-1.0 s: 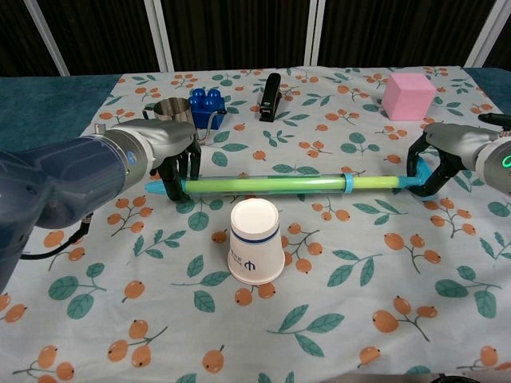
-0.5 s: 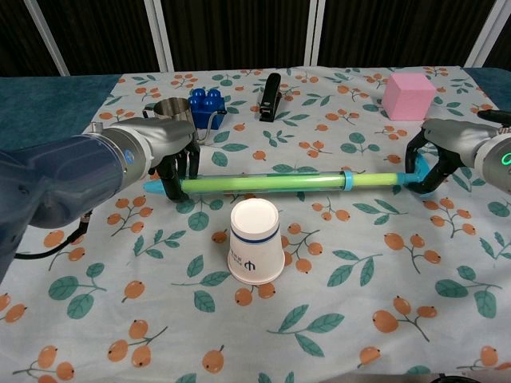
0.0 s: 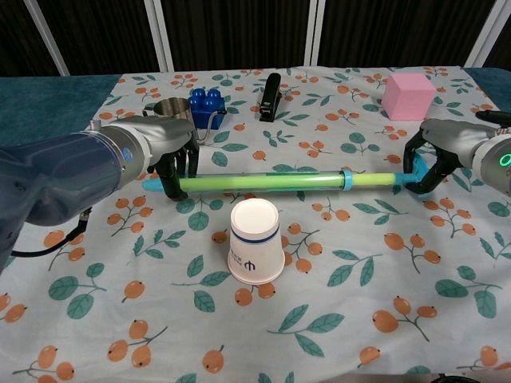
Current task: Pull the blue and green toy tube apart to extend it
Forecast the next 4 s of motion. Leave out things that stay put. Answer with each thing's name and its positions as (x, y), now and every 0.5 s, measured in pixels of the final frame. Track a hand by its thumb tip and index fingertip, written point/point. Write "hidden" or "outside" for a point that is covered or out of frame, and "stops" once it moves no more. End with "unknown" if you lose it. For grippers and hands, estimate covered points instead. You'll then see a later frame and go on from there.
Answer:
blue and green toy tube: (286, 181) (283, 179) (275, 172) (267, 164) (265, 163) (271, 166) (278, 180) (279, 184) (279, 184)
left robot hand: (183, 197)/(192, 176) (179, 192)/(188, 172) (141, 185)/(148, 168) (93, 178)/(100, 161) (77, 183)/(85, 166) (75, 180)/(83, 163) (63, 189)/(85, 147) (42, 169)/(69, 90) outside
right robot hand: (408, 186)/(408, 172) (406, 186)/(406, 172) (431, 184)/(431, 168) (460, 174)/(459, 159) (474, 170)/(473, 156) (477, 175)/(476, 160) (484, 179)/(473, 131) outside outside

